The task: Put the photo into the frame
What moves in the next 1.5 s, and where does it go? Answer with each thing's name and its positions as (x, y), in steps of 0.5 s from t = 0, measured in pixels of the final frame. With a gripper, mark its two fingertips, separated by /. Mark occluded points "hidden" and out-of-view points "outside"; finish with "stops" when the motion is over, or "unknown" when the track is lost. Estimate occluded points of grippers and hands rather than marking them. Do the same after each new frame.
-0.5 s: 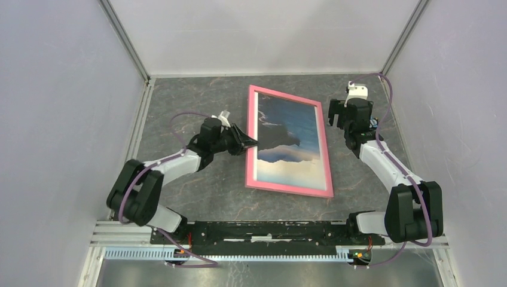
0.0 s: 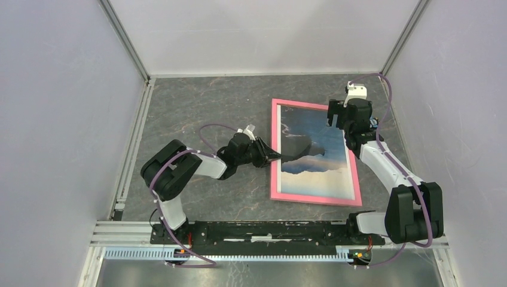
robot's left gripper: (279, 158)/(282, 156) (256, 165)/(272, 158) (222, 132)/(241, 135) (201, 121)/(219, 128)
robot's right gripper: (331, 115)/(354, 115) (300, 119)/(321, 111) (339, 132)/(366, 121) (364, 137)/(394, 129)

